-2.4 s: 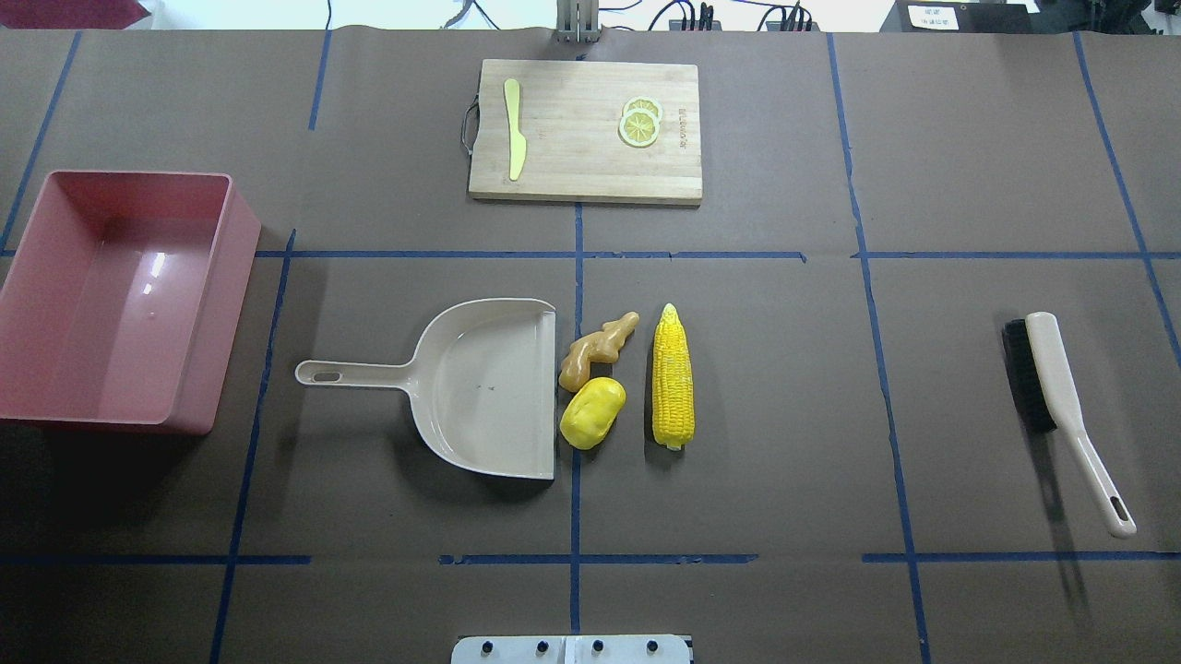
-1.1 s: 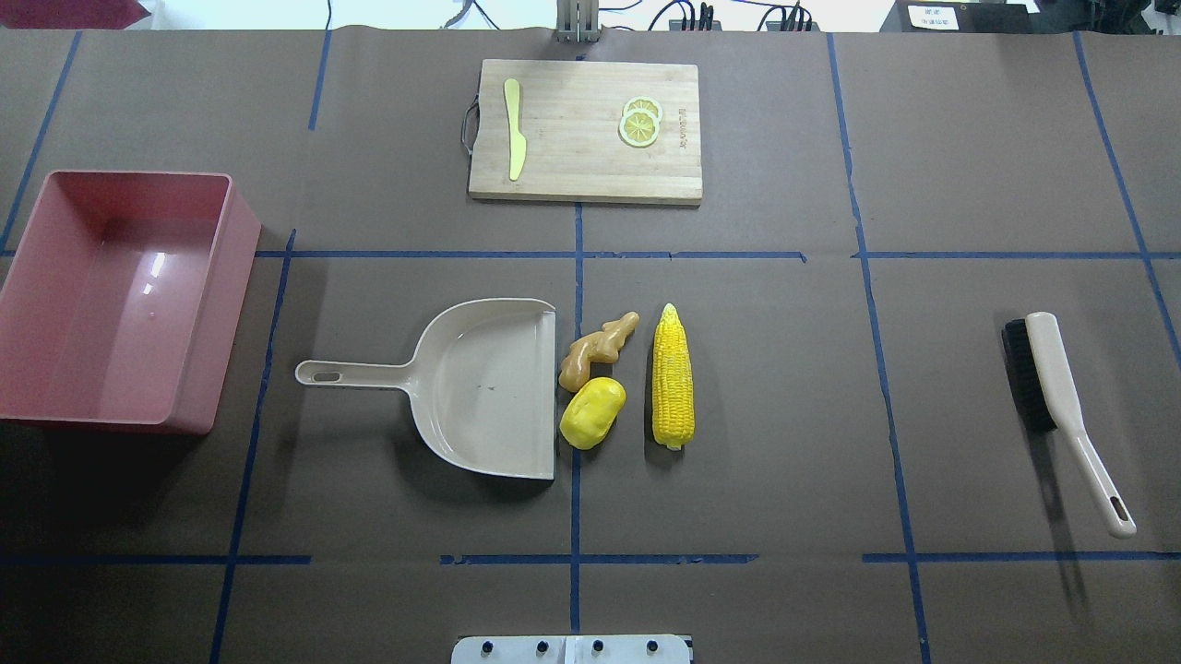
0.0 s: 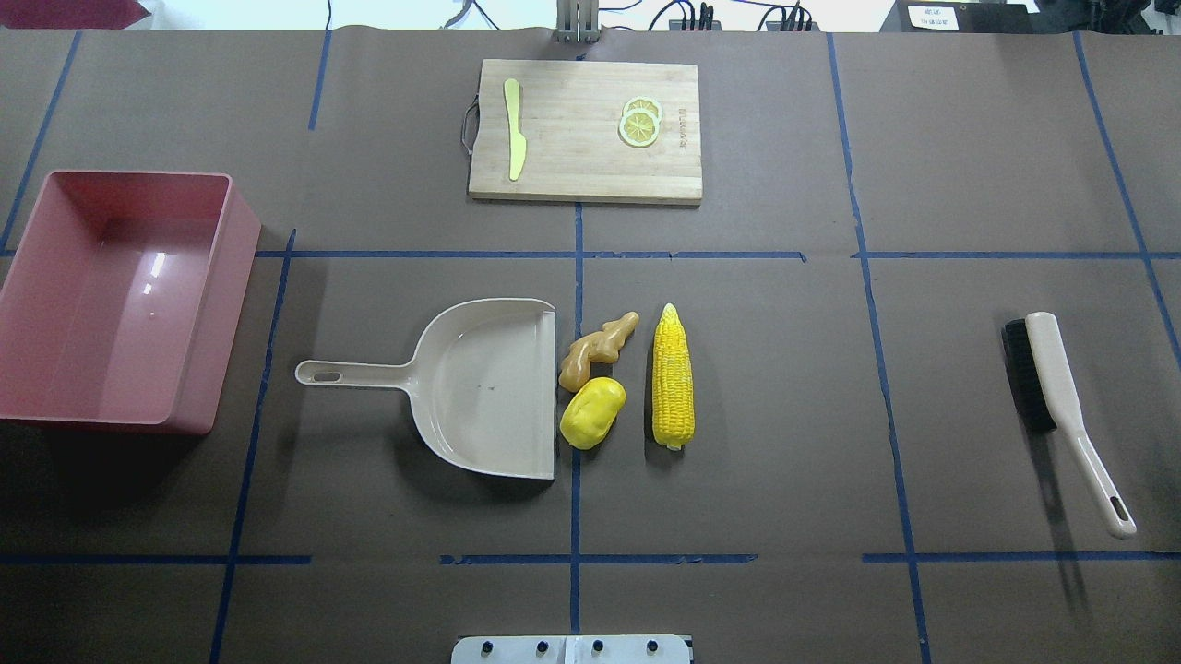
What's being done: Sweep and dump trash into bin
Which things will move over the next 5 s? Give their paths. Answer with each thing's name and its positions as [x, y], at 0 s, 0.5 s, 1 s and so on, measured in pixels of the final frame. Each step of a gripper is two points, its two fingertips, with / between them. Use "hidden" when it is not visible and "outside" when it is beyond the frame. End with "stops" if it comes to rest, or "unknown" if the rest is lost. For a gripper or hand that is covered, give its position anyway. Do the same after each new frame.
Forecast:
white brush with black bristles: [1063, 411] [1063, 411] [1063, 411] [1063, 411] [1063, 411] [1063, 411] [1063, 411] [1063, 411] [1068, 411] [1053, 407] [1027, 402]
robot's left gripper: outside outside/[23, 222] [58, 191]/[97, 252] [100, 212]/[134, 275] [104, 215]/[138, 277] [104, 215]/[138, 277] [104, 215]/[138, 277] [104, 215]/[138, 277] [108, 215]/[141, 277] [166, 236]/[191, 303] [257, 283]/[260, 359]
robot's right gripper: outside outside [1152, 301]/outside [1079, 366]/[1151, 378] [1051, 418]/[1123, 430] [1049, 448]/[1119, 458] [1052, 457]/[1098, 463] [1052, 460]/[1089, 465] [1062, 463]/[1082, 465] [1050, 458]/[1070, 460] [1021, 458]/[1041, 460]

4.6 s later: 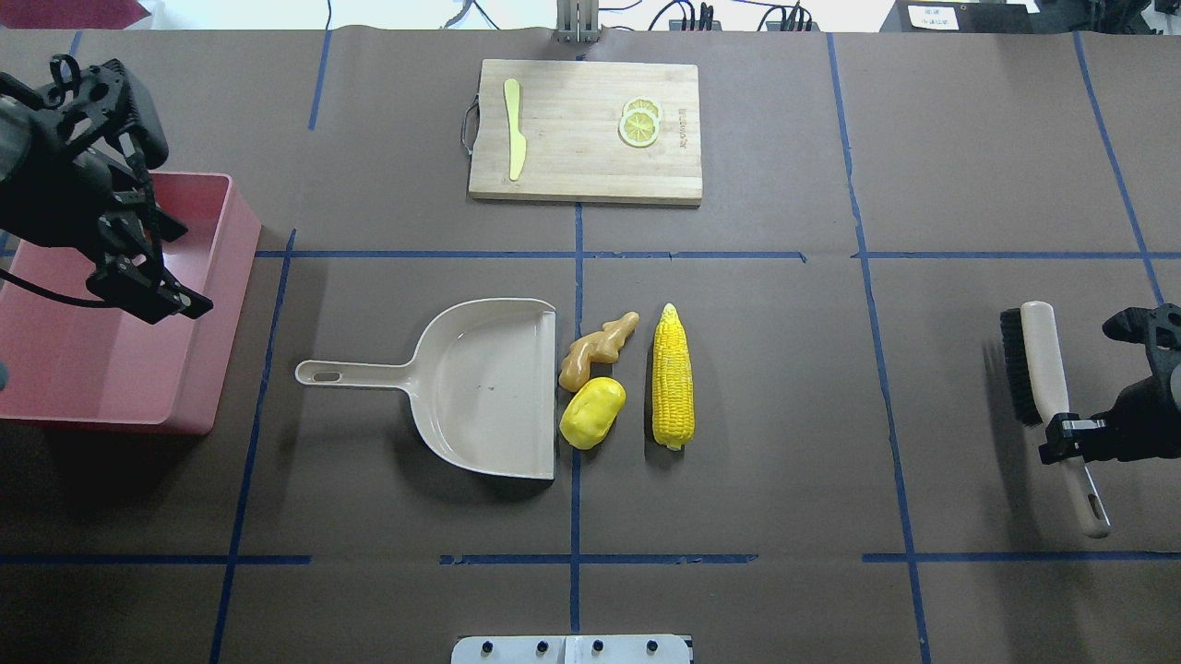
white brush with black bristles: [1050, 406] [1023, 401] [994, 391] [982, 384] [981, 380] [980, 377] [981, 374] [980, 374] [977, 377] [969, 378] [918, 375]
robot's left gripper: [182, 241]/[204, 310] [271, 292]/[273, 368] [348, 305]/[344, 376] [368, 308]/[362, 377] [374, 331]/[368, 398] [372, 347]/[366, 412] [375, 352]/[368, 417] [373, 369]/[370, 402] [363, 363]/[361, 386] [353, 364]/[351, 388] [367, 370]/[365, 394]
robot's right gripper: [1044, 458]/[1064, 460] [1017, 456]/[1038, 457] [990, 446]/[1010, 447] [977, 440]/[997, 441] [974, 435]/[994, 436] [973, 433]/[994, 434] [974, 431]/[994, 432] [977, 427]/[997, 428] [975, 431]/[995, 433] [964, 434]/[984, 435] [918, 428]/[939, 429]

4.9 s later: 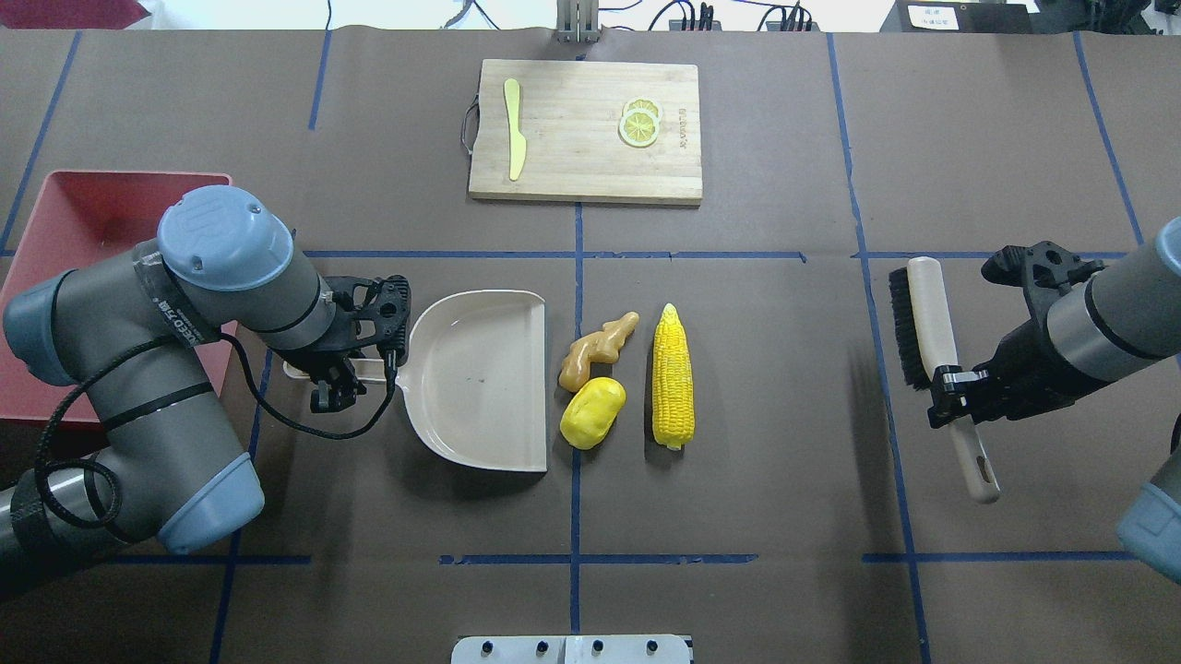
beige dustpan: [448, 378] [460, 383] [462, 383] [463, 382] [467, 382] [473, 382] [482, 382] [491, 380] [494, 380] [499, 383] [504, 386]
white brush with black bristles: [939, 365] [866, 400] [809, 419] [754, 437] [697, 446] [631, 445] [559, 441] [517, 438] [517, 430] [524, 419] [532, 408]
yellow corn cob: [672, 378] [672, 378] [672, 378] [672, 378] [649, 378] [598, 376] [530, 376] [500, 378] [504, 378] [516, 381] [528, 385]
yellow lemon-like vegetable: [592, 413] [592, 413] [592, 413] [592, 413] [588, 414] [544, 413] [475, 395] [476, 393] [480, 391] [486, 393] [493, 395]
tan ginger root: [596, 349] [596, 349] [596, 349] [596, 349] [594, 346] [581, 325] [533, 305] [506, 312] [509, 313] [516, 319] [522, 325]
robot's left gripper: [362, 368]/[360, 392] [374, 373]/[373, 396] [376, 373]/[374, 397] [375, 369]/[373, 392] [378, 368]/[376, 392] [386, 368]/[385, 392] [391, 368]/[389, 391] [400, 367]/[398, 391] [402, 368]/[400, 392] [405, 371]/[403, 395] [413, 383]/[411, 406]
robot's right gripper: [931, 423]/[952, 425] [866, 458]/[888, 458] [785, 487]/[807, 487] [748, 495]/[770, 494] [701, 504]/[722, 504] [622, 500]/[643, 500] [553, 497]/[575, 497] [512, 494]/[534, 495] [509, 486]/[532, 487] [528, 468]/[551, 470] [532, 460]/[555, 462]

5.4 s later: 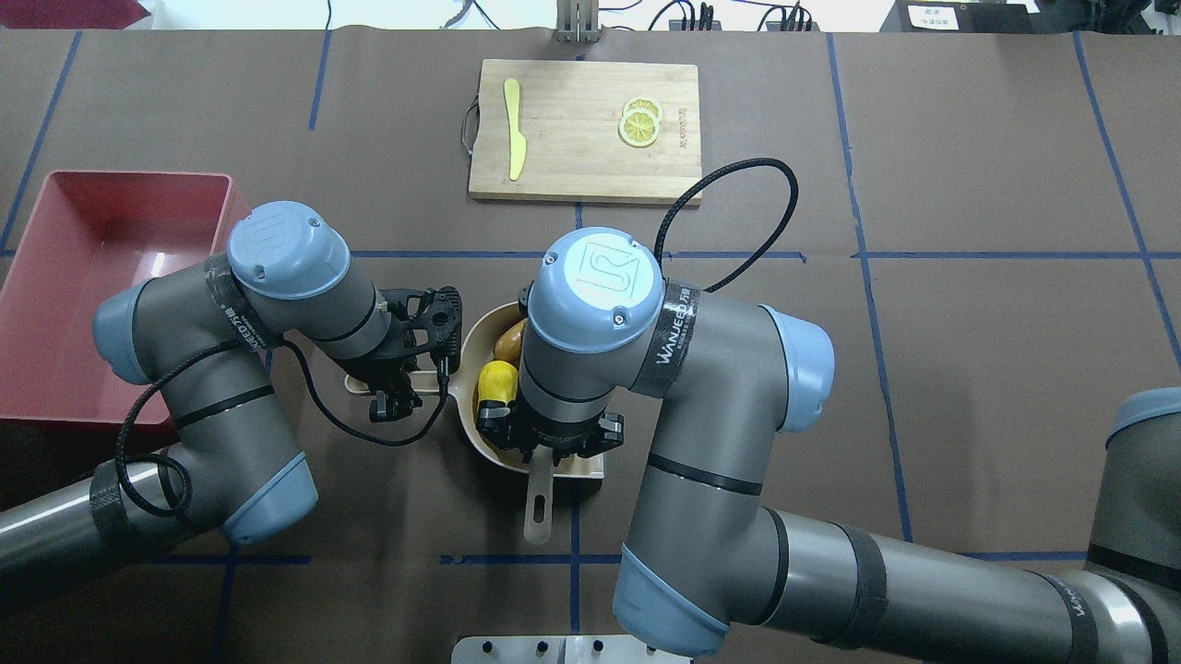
beige dustpan: [507, 389] [513, 390] [514, 375] [503, 342] [443, 306] [343, 270] [224, 233] [99, 193] [4, 169] [4, 185] [4, 212]
white brush with black bristles: [539, 398] [565, 381] [612, 361] [677, 333] [786, 324] [878, 311] [924, 293] [930, 288] stops
yellow corn cob: [539, 387] [548, 388] [553, 372] [539, 337] [480, 302] [382, 266] [321, 247] hidden hidden hidden hidden
yellow lemon-like vegetable: [498, 397] [503, 402] [504, 390] [491, 360] [430, 329] [326, 301] [260, 288] hidden hidden hidden hidden
tan ginger root: [528, 330] [529, 331] [532, 314] [515, 282] [451, 243] [341, 201] [271, 177] hidden hidden hidden hidden
robot's left gripper: [418, 382]/[417, 405] [423, 387]/[422, 409] [427, 383]/[426, 406] [416, 355]/[415, 377] [357, 331]/[356, 353] [252, 317]/[252, 342] [89, 295]/[93, 321] outside outside outside outside
robot's right gripper: [529, 459]/[552, 461] [551, 441]/[575, 443] [591, 421]/[615, 425] [660, 394]/[684, 398] [773, 388]/[798, 391] [880, 374]/[904, 374] [923, 354]/[948, 353] stops

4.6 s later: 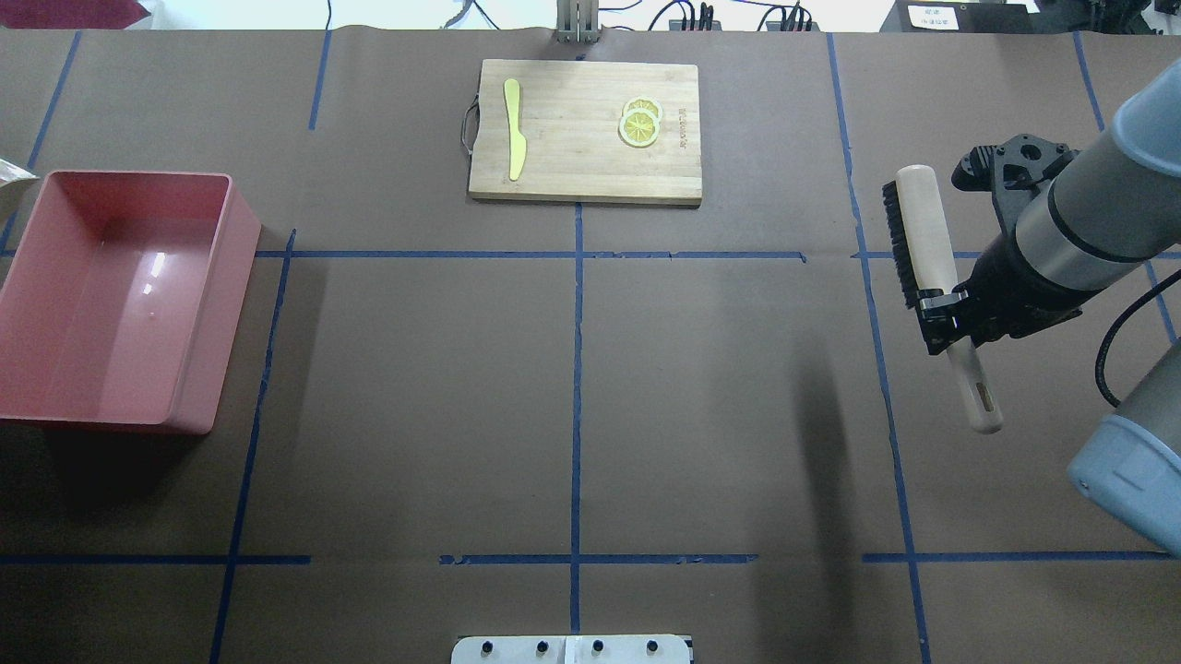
beige dustpan: [4, 186] [4, 216] [5, 252] hidden hidden hidden [6, 274] [18, 188] [68, 185] [112, 202] [156, 220]
white brush with black bristles: [937, 284] [937, 284] [940, 286] [944, 287] [947, 288] [954, 294] [980, 311] [1021, 354] [1054, 375] [1064, 382] [1072, 387]
yellow lemon-like vegetable: hidden hidden hidden hidden [177, 262] [145, 280] [120, 288] stops
tan ginger root: hidden hidden hidden hidden [122, 366] [120, 398] stops
robot's left gripper: outside outside outside outside outside outside outside outside outside outside [6, 258]/[21, 288]
robot's right gripper: [930, 349]/[955, 348] [931, 349]/[955, 348] [933, 350]/[958, 349] [937, 351]/[962, 350] [941, 354]/[966, 352] [942, 355]/[967, 353] [976, 374]/[1001, 372] [1022, 414]/[1045, 412] [1052, 430]/[1074, 429] [1063, 434]/[1083, 435] [1067, 439]/[1087, 440]

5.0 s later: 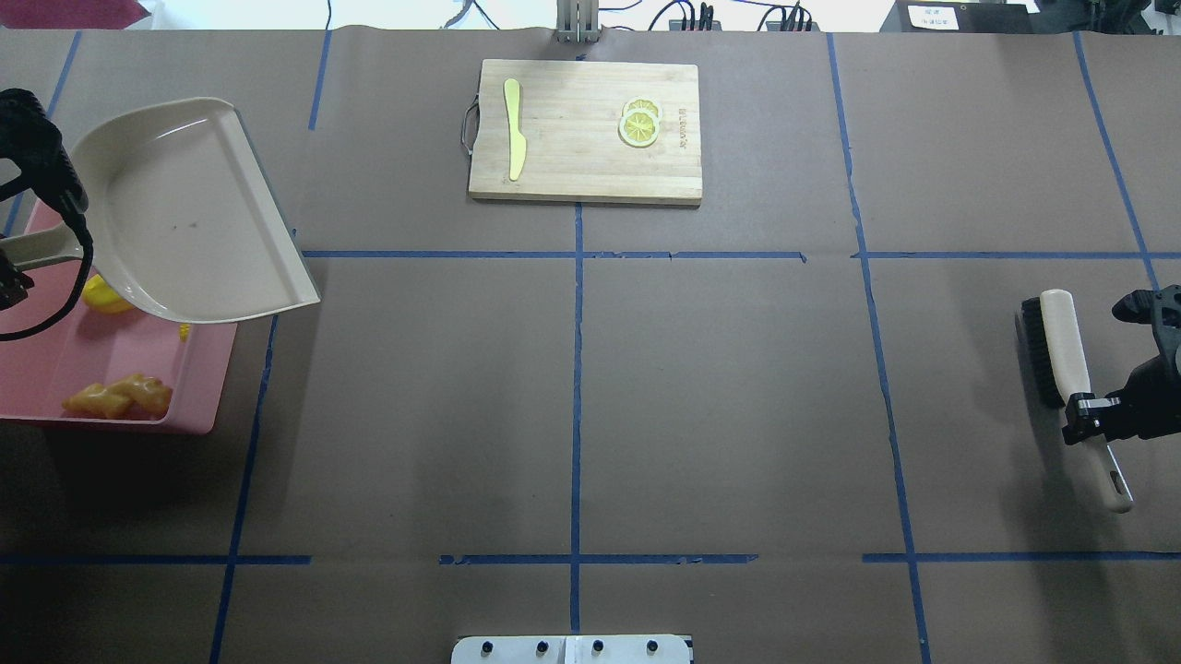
beige dustpan: [155, 220] [215, 244] [275, 269] [344, 314] [403, 344] [434, 348] [448, 365] [455, 369] stops
robot's left gripper: [6, 258]/[20, 288] [63, 274]/[74, 304] [134, 295]/[142, 324] [218, 316]/[219, 343] [309, 346]/[307, 370] [343, 343]/[340, 367] [363, 357]/[360, 379] [371, 359]/[368, 381] [374, 345]/[369, 388] [366, 318]/[359, 386] [286, 283]/[288, 360]
robot's right gripper: [1067, 439]/[1087, 440] [1064, 440]/[1097, 443] [1065, 404]/[1138, 413] [1094, 336]/[1166, 351] [1103, 311]/[1174, 329] [1104, 307]/[1175, 325] stops

